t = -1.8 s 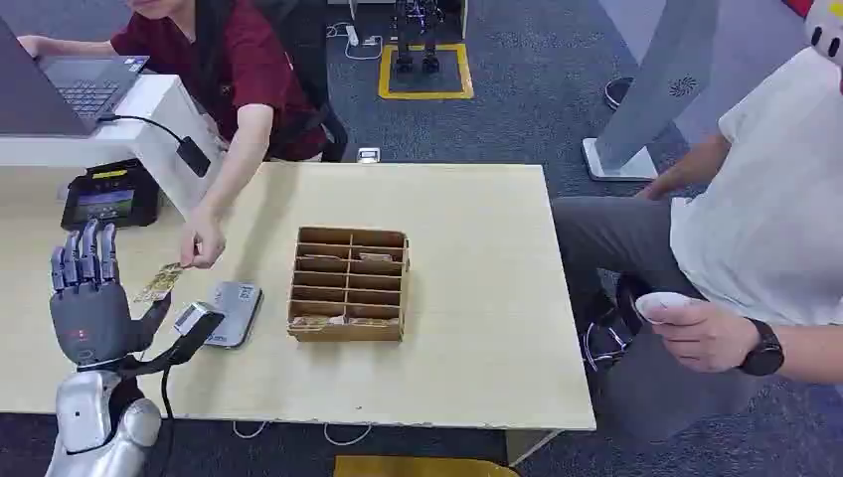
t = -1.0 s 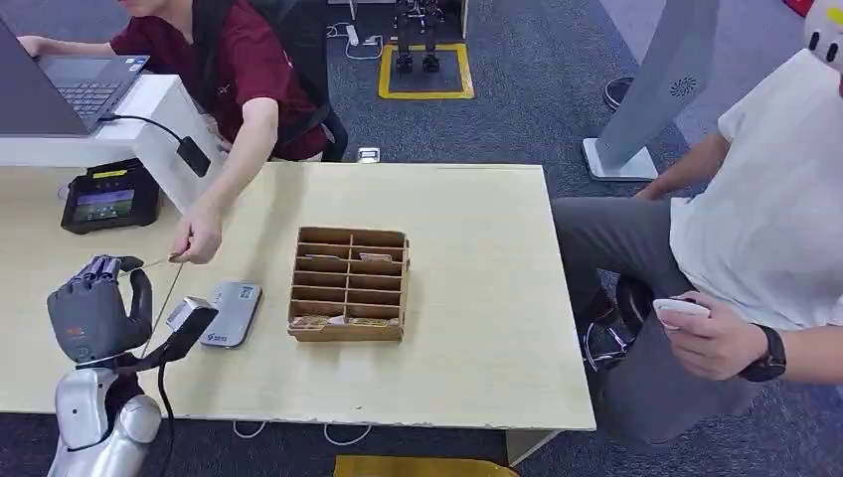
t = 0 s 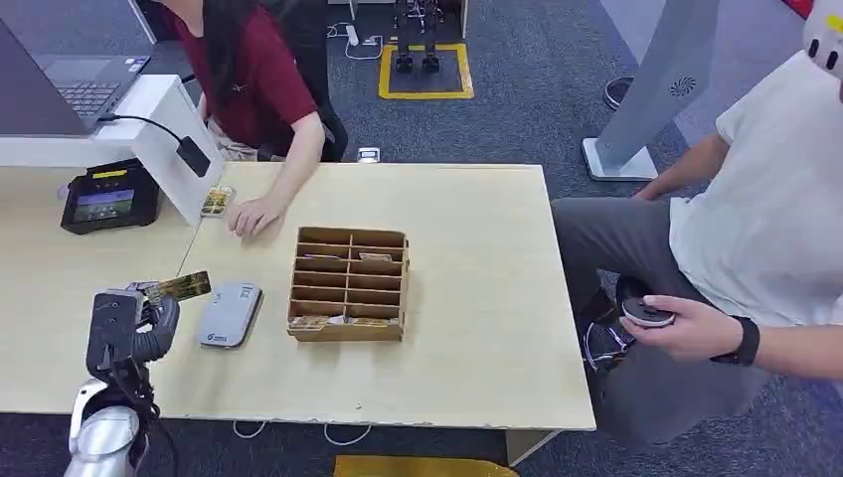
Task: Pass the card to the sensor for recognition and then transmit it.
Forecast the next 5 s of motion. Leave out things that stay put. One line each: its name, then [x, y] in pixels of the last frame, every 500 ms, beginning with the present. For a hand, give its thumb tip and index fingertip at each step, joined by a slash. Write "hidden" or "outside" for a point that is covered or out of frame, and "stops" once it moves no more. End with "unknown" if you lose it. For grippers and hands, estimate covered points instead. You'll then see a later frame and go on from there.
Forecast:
gold and black card: [180, 287] [197, 288] [212, 289] [216, 295] [212, 302] [208, 304] [207, 303] [200, 302] [213, 299] [226, 297] [230, 295]
white VR controller: [652, 315] [633, 305] [617, 301] [616, 323] [613, 332] [607, 331] [600, 322] [596, 316] [595, 315] [610, 306] [635, 293]
robot hand: [170, 299]/[159, 286] [187, 298]/[176, 286] [202, 299]/[191, 287] [209, 305]/[197, 293] [205, 312]/[194, 299] [200, 312]/[188, 298] [197, 310]/[183, 296] [189, 306]/[177, 292] [203, 299]/[195, 284] [218, 296]/[212, 280] [223, 296]/[217, 282]
human hand of person in red on the right: [229, 225]/[237, 233] [235, 230]/[242, 238] [240, 235]/[247, 243] [241, 235]/[249, 242] [239, 246]/[255, 260] [237, 259]/[260, 278] stops
human hand with wristwatch: [645, 299]/[622, 321] [626, 290]/[605, 313] [610, 287]/[591, 311] [605, 306]/[590, 331] [600, 315]/[586, 340] [594, 314]/[582, 340] [588, 304]/[578, 329] [585, 299]/[575, 322] [584, 298]/[574, 320] [602, 289]/[586, 311] [632, 275]/[607, 299]

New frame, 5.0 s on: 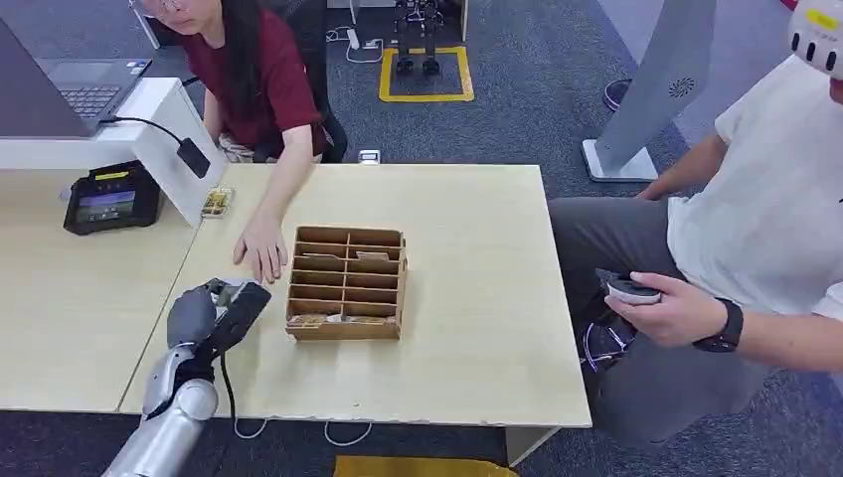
gold and black card: [230, 295] [200, 270] [200, 279] [209, 293] [220, 296] [228, 296] [229, 302] [228, 303] [200, 246] [159, 220] [173, 197]
white VR controller: [635, 293] [625, 299] [615, 307] [603, 312] [590, 310] [584, 308] [582, 308] [599, 269] [610, 252] [581, 223] [573, 226]
robot hand: [223, 296]/[217, 282] [190, 280]/[179, 268] [190, 289]/[177, 276] [199, 301]/[185, 288] [209, 303]/[196, 289] [216, 302]/[203, 287] [211, 299]/[202, 286] [211, 298]/[204, 285] [195, 262]/[177, 253] [157, 235]/[137, 233] [167, 205]/[164, 196]
human hand of person in red on the right: [236, 261]/[258, 281] [238, 259]/[253, 275] [241, 249]/[251, 261] [241, 242]/[249, 250] [237, 239]/[241, 247] [233, 235]/[233, 244] [233, 236]/[233, 245] [234, 236]/[236, 245] [241, 233]/[242, 244] [217, 195]/[223, 215] [186, 171]/[198, 196]
human hand with wristwatch: [632, 275]/[607, 299] [620, 284]/[597, 309] [607, 290]/[589, 315] [592, 293]/[579, 318] [577, 291]/[566, 317] [569, 291]/[560, 316] [569, 290]/[558, 316] [599, 250]/[566, 268] [607, 235]/[577, 248] [595, 208]/[555, 216] [586, 210]/[548, 219]

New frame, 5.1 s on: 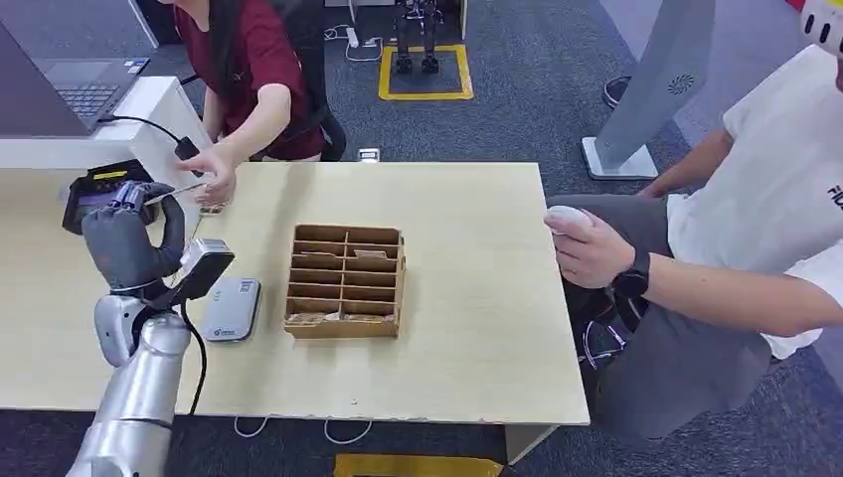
gold and black card: [175, 192] [165, 199] [196, 191] [206, 193] [216, 195] stops
white VR controller: [572, 227] [576, 229] [607, 241] [664, 244] [722, 248] [669, 260] [657, 264] [636, 251] [620, 250] [616, 260] [616, 264]
robot hand: [169, 199]/[170, 188] [153, 207]/[151, 196] [163, 231]/[87, 167] [214, 296]/[156, 220] [265, 361]/[225, 273] [304, 376]/[302, 311] [296, 364]/[295, 298] [307, 350]/[304, 281] [317, 340]/[313, 271] [321, 341]/[319, 274] [315, 338]/[318, 298]
human hand of person in red on the right: [179, 166]/[194, 192] [190, 182]/[183, 195] [221, 187]/[216, 196] [215, 196]/[210, 206] [208, 204]/[204, 216] [205, 206]/[205, 215] [203, 202]/[203, 213] [201, 202]/[204, 214] [200, 203]/[205, 215] [201, 201]/[205, 214] [205, 199]/[205, 213]
human hand with wristwatch: [584, 211]/[547, 220] [585, 212]/[549, 224] [620, 227]/[577, 233] [671, 229]/[638, 233] [722, 231]/[698, 232] [673, 250]/[647, 256] [661, 254]/[634, 260] [641, 243]/[613, 246] [626, 242]/[599, 245] [623, 252]/[596, 258] [625, 257]/[599, 262]

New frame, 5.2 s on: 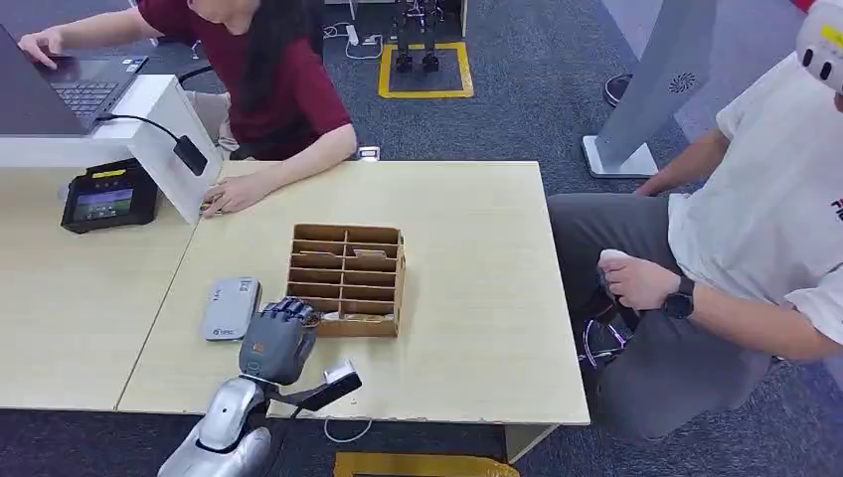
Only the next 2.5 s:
pale printed card: [308, 320] hidden [211, 217] [157, 226] [144, 216] [155, 203]
white VR controller: [616, 265] [740, 166] [805, 184] [728, 220] [655, 234] [645, 231]
robot hand: [311, 329]/[316, 318] [312, 319]/[314, 308] [213, 215]/[220, 204] [154, 230]/[161, 219] [152, 216]/[156, 206] [162, 203]/[166, 192]
human hand of person in red on the left: [58, 54]/[54, 67] [51, 61]/[50, 72] [54, 61]/[50, 74] [42, 42]/[16, 34] outside outside
human hand of person in red on the right: [205, 199]/[204, 213] [205, 199]/[205, 213] [205, 195]/[207, 207] [199, 165]/[200, 189] [176, 168]/[185, 185] [169, 190]/[171, 206]
human hand with wristwatch: [626, 258]/[601, 264] [753, 156]/[713, 159] [819, 169]/[774, 178] [751, 205]/[700, 216] [679, 220]/[631, 232] [669, 219]/[620, 231]

